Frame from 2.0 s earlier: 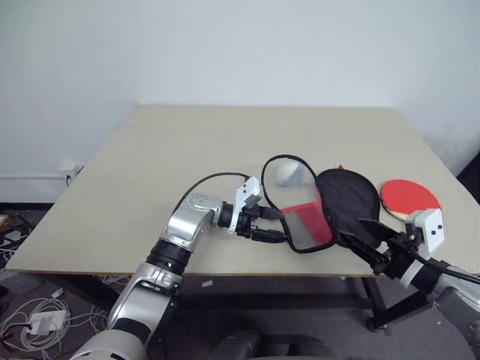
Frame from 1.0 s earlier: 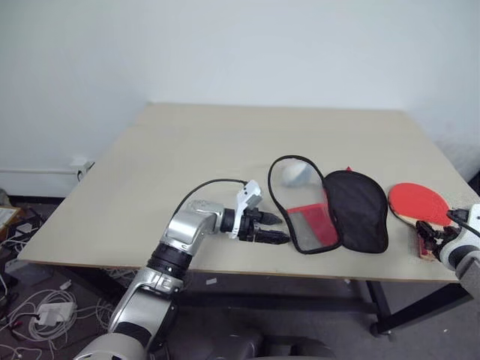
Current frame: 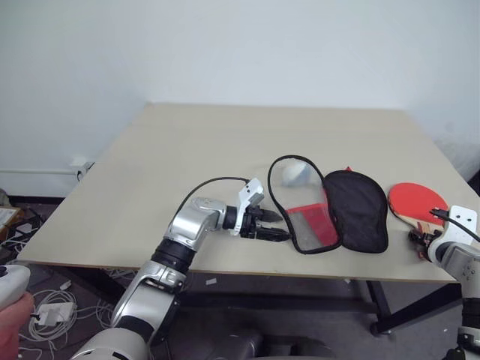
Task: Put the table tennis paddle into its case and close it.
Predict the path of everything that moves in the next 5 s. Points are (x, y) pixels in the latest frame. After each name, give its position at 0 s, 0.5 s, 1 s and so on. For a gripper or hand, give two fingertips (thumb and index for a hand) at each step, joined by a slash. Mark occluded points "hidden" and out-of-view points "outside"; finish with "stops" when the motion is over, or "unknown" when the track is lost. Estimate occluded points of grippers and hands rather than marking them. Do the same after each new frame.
red table tennis paddle: (420, 209) (412, 199) (382, 171) (355, 192) (351, 194) (348, 196) stops
left gripper: (291, 236)/(283, 219) (289, 237)/(282, 219) (289, 235)/(282, 216) (289, 234)/(281, 215) (288, 234)/(282, 216) (288, 235)/(282, 217) (287, 230)/(280, 212) (287, 223)/(278, 206) stops
right gripper: (409, 233)/(438, 230) (403, 224)/(424, 221) (372, 198)/(389, 195) (346, 214)/(361, 212) (343, 217)/(359, 215) (339, 220)/(356, 217) (326, 209)/(353, 200) (335, 205)/(365, 200) (319, 245)/(347, 232) (321, 236)/(349, 226) (324, 238)/(344, 229)
human hand on the left: (1, 279)/(30, 295) (1, 263)/(31, 285) outside outside outside outside outside outside outside outside outside

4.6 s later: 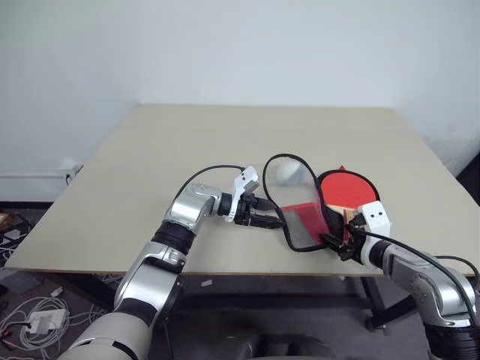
red table tennis paddle: (348, 197) (350, 198) (351, 199) (349, 209) (337, 222) stops
red and black paddle case: (322, 205) (323, 206) (325, 207) (325, 219) (309, 232) (311, 230) (332, 226) (338, 227) (337, 230) (338, 233) (339, 234)
blue and white plush zipper charm: (289, 173) (291, 173) (292, 174) (292, 178) (292, 183) (296, 184) stops
left gripper: (285, 224)/(277, 206) (285, 224)/(277, 206) (284, 224)/(277, 206) (281, 202)/(271, 188) (282, 202)/(272, 189) (283, 203)/(274, 191) (314, 200)/(305, 188) (348, 215)/(334, 205) (338, 218)/(322, 208) (319, 219)/(306, 208) (302, 214)/(294, 212)
right gripper: (319, 235)/(348, 224) (325, 239)/(343, 230) (330, 244)/(338, 236) (330, 261)/(335, 254) (318, 275)/(325, 266) (331, 245)/(347, 238) (372, 187)/(381, 188) (412, 172)/(418, 171) (409, 175)/(415, 174) (399, 178)/(405, 177) (362, 194)/(369, 194)

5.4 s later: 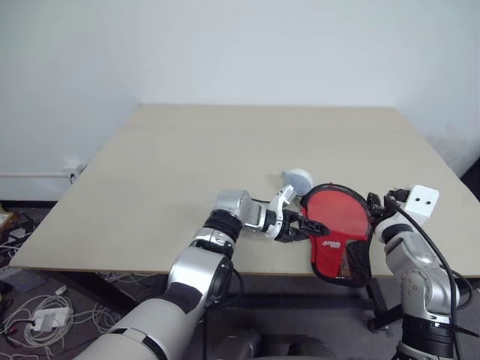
red table tennis paddle: (337, 222) (342, 223) (343, 224) (344, 225) (341, 226) (340, 226) (343, 226) (343, 226) (344, 225) (344, 237) (332, 246)
red and black paddle case: (338, 233) (343, 233) (344, 235) (345, 238) (342, 238) (341, 238) (344, 238) (344, 238) (346, 238) (347, 251) (334, 261)
blue and white plush zipper charm: (299, 182) (301, 182) (299, 184) (298, 187) (293, 188) (293, 188) (295, 188) (295, 188) (295, 188) (291, 198) (284, 201)
left gripper: (329, 232)/(311, 236) (343, 236)/(323, 241) (337, 239)/(324, 244) (329, 245)/(323, 248) (320, 250)/(317, 254) (326, 247)/(317, 252) (339, 245)/(320, 253) (341, 240)/(321, 249) (328, 238)/(323, 241) (329, 250)/(324, 254) (320, 258)/(308, 264)
right gripper: (369, 194)/(376, 195) (374, 196)/(380, 196) (376, 197)/(382, 197) (379, 198)/(385, 198) (379, 197)/(385, 198) (379, 196)/(385, 197) (379, 195)/(385, 196) (379, 197)/(385, 198) (378, 196)/(384, 197) (377, 199)/(384, 200) (377, 203)/(384, 201)

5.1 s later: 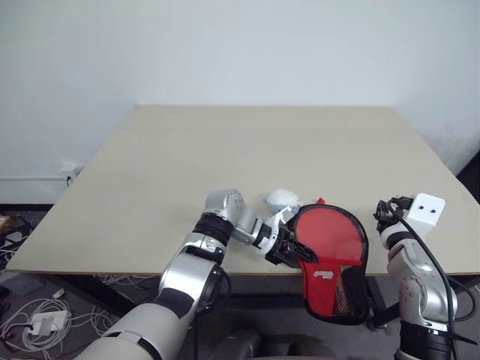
blue and white plush zipper charm: (283, 202) (285, 203) (288, 204) (288, 203) (286, 201) (290, 194) (294, 182) (304, 177) (325, 193) (325, 217) (314, 224)
left gripper: (318, 259)/(305, 266) (300, 212)/(292, 212) (300, 193)/(294, 189) (300, 201)/(294, 195) (294, 205)/(289, 195) (298, 199)/(291, 188) (301, 188)/(294, 178) (310, 184)/(303, 174) (336, 194)/(326, 181) (347, 185)/(336, 171) (312, 213)/(310, 199)
right gripper: (377, 204)/(384, 201) (337, 207)/(360, 203) (311, 216)/(340, 209) (311, 221)/(337, 211) (312, 224)/(337, 212) (311, 228)/(335, 214) (309, 230)/(333, 215) (308, 231)/(332, 217) (315, 232)/(336, 219) (330, 232)/(349, 218) (343, 215)/(367, 207)

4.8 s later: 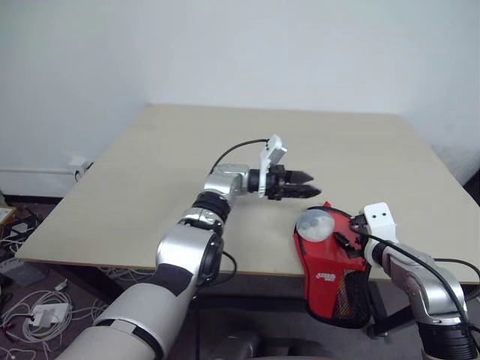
red table tennis paddle: (335, 250) (333, 249) (334, 249) (335, 249) (336, 249) (337, 248) (338, 249) (339, 251) (340, 253) (343, 254) (347, 257)
red and black paddle case: (334, 265) (333, 264) (334, 264) (335, 264) (336, 263) (337, 263) (338, 263) (339, 266) (340, 268) (342, 270) (345, 274)
blue and white plush zipper charm: (315, 225) (313, 223) (313, 223) (316, 221) (329, 212) (342, 204) (362, 205) (389, 228) (406, 257) (425, 292) (407, 341)
left gripper: (322, 192)/(314, 178) (297, 245)/(303, 229) (314, 258)/(314, 241) (326, 264)/(322, 247) (328, 261)/(323, 243) (331, 258)/(325, 240) (332, 257)/(325, 238) (333, 258)/(325, 240) (335, 259)/(326, 241) (335, 262)/(328, 244) (337, 265)/(330, 247)
right gripper: (335, 233)/(353, 218) (355, 187)/(387, 189) (324, 208)/(350, 204) (305, 220)/(330, 214) (321, 212)/(339, 207) (336, 204)/(348, 199) (357, 206)/(366, 200) (388, 233)/(395, 225) (408, 265)/(413, 256) (430, 295)/(435, 288) (415, 350)/(421, 342)

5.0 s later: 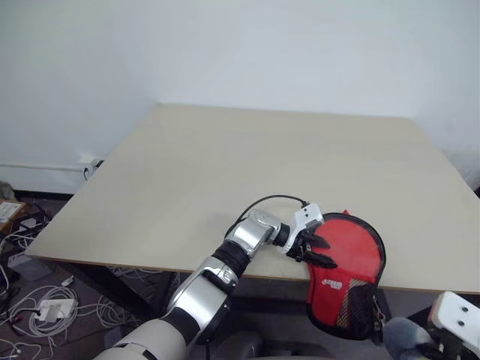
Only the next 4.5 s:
red table tennis paddle: (347, 257) (347, 258) (346, 258) (345, 256) (343, 256) (342, 256) (335, 253) (321, 238) (306, 223) (294, 211)
red and black paddle case: (345, 274) (345, 274) (345, 274) (344, 274) (342, 273) (341, 273) (335, 268) (321, 252) (306, 236) (294, 223)
blue and white plush zipper charm: (407, 341) hidden hidden (335, 350) (382, 353) (358, 355) (318, 343) (319, 325) (320, 306) (303, 291)
left gripper: (337, 265)/(330, 247) (337, 268)/(331, 248) (336, 267)/(330, 248) (335, 266)/(329, 247) (334, 264)/(327, 245) (303, 235)/(300, 219) (296, 245)/(293, 230) stops
right gripper: (415, 350)/(421, 342) (390, 358)/(398, 358) (383, 340)/(391, 318) (377, 298)/(389, 265) (357, 232)/(383, 226) (361, 233)/(371, 239) (362, 239)/(367, 245) (344, 225)/(349, 230) (326, 210)/(331, 215) (312, 198)/(317, 203)

